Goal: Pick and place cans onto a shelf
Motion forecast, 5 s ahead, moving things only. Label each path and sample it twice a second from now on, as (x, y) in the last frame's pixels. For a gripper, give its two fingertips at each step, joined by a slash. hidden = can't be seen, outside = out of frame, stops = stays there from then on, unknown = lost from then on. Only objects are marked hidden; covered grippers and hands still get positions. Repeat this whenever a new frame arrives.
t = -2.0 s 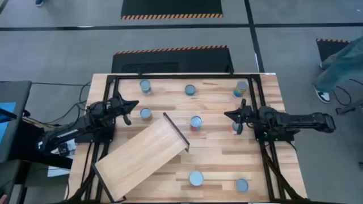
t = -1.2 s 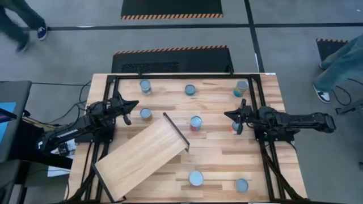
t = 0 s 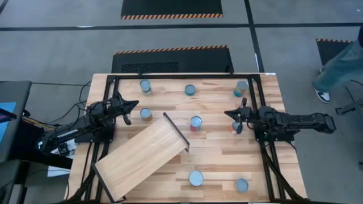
teal and yellow can: (240, 89) (240, 89) (240, 89) (240, 89) (241, 89) (241, 89) (239, 90) hidden (189, 97) (171, 109) (161, 119)
robot's right gripper: (224, 112)/(224, 111) (226, 105)/(227, 104) (232, 90)/(233, 90) (235, 86)/(235, 85) (236, 83)/(240, 82) (237, 86)/(240, 85) (236, 87)/(237, 86) (230, 90)/(230, 90) (206, 92)/(206, 92) (176, 113)/(176, 112) (162, 122)/(162, 122)

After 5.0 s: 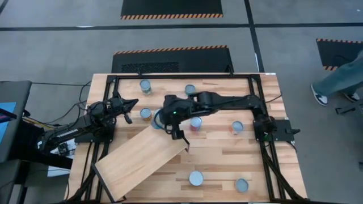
robot's left gripper: (139, 100)/(139, 100) (139, 100)/(139, 100) (139, 100)/(139, 100) (139, 100)/(139, 100) (139, 100)/(139, 100) (139, 100)/(139, 100) (139, 100)/(139, 100) (139, 102)/(139, 102) (139, 103)/(139, 103) (142, 99)/(142, 99) (147, 91)/(148, 92)
robot's right gripper: (162, 122)/(162, 122) (165, 124)/(165, 123) (165, 125)/(164, 124) (165, 128)/(165, 127) (164, 128)/(163, 126) (163, 130)/(162, 128) (161, 131)/(159, 126) (171, 127)/(171, 127) (183, 116)/(183, 116) (192, 109)/(192, 109) (193, 115)/(193, 114)

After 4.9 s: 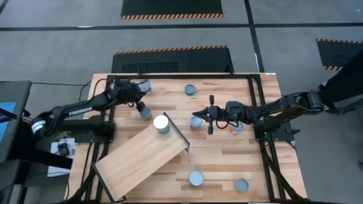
pale green and white can: (146, 87) (146, 87) (146, 87) (145, 87) (142, 85) (137, 102) (144, 124) (146, 129) stops
robot's left gripper: (146, 93)/(147, 93) (145, 83)/(148, 87) (146, 85)/(148, 88) (148, 88)/(148, 88) (145, 83)/(145, 83) (137, 102)/(137, 102) (145, 128)/(145, 128) (147, 135)/(147, 135) (147, 136)/(147, 136) (147, 134)/(146, 138) (147, 128)/(146, 131)

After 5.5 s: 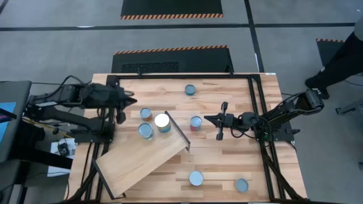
orange patterned can: (146, 114) (146, 114) (146, 114) (146, 114) (145, 114) (144, 109) (142, 104) (132, 100) (125, 116) (124, 129) (127, 138)
robot's left gripper: (137, 100)/(137, 100) (135, 96)/(135, 96) (139, 102)/(139, 102) (140, 107)/(141, 109) (141, 108)/(142, 111) (142, 109)/(143, 110) (142, 101)/(142, 101) (127, 92)/(128, 92) (122, 109)/(122, 109) (120, 122)/(121, 122) (123, 131)/(124, 131)

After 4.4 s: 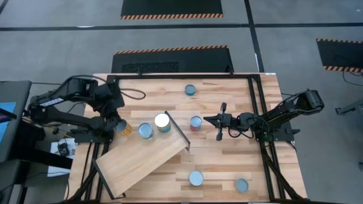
orange patterned can: (123, 127) (126, 137) (130, 142) (130, 142) (131, 143) (131, 145) (132, 145) (132, 145) (133, 143) stops
robot's left gripper: (121, 121)/(121, 121) (123, 130)/(123, 130) (127, 135)/(127, 135) (128, 135)/(128, 136) (128, 136)/(128, 137) (129, 139)/(129, 139) (129, 138)/(130, 139) (130, 136)/(130, 137) (131, 135)/(131, 136) (130, 129)/(131, 130) (135, 131)/(135, 131)

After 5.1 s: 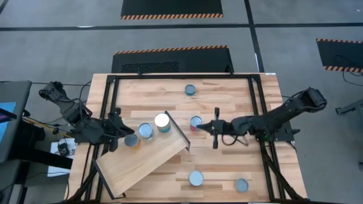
robot's left gripper: (135, 132)/(135, 132) (127, 131)/(127, 131) (123, 126)/(123, 126) (134, 129)/(134, 129) (135, 120)/(135, 120) (127, 116)/(127, 116) stops
robot's right gripper: (197, 128)/(197, 127) (209, 158)/(209, 158) (227, 164)/(227, 164) (229, 163)/(229, 163) (232, 173)/(233, 172) (237, 190)/(239, 186) (237, 189)/(240, 184) (236, 187)/(240, 182) (235, 187)/(239, 183) (233, 186)/(234, 185) (227, 182)/(228, 181)

